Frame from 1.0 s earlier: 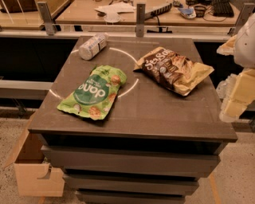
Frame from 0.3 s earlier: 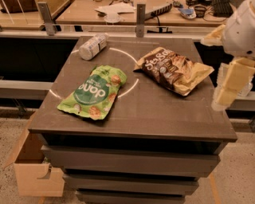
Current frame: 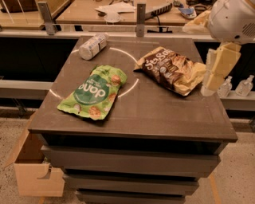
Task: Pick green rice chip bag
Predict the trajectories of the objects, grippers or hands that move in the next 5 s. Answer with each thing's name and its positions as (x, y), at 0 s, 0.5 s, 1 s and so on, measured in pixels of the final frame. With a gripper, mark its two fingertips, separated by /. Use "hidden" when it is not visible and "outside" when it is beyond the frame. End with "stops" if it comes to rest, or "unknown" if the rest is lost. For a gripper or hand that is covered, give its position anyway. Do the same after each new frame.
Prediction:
green rice chip bag: (94, 93) (94, 93) (94, 93) (94, 93) (94, 93) (93, 94) (91, 95) (89, 96) (85, 98) (94, 89) (102, 85)
robot gripper: (206, 94)/(183, 29) (178, 87)/(153, 29) (163, 89)/(141, 35) (149, 92)/(130, 40) (135, 95)/(119, 45) (123, 96)/(110, 52) (117, 95)/(106, 60) (110, 94)/(103, 68) (106, 87)/(101, 74) (110, 77)/(106, 64) (115, 70)/(110, 58)

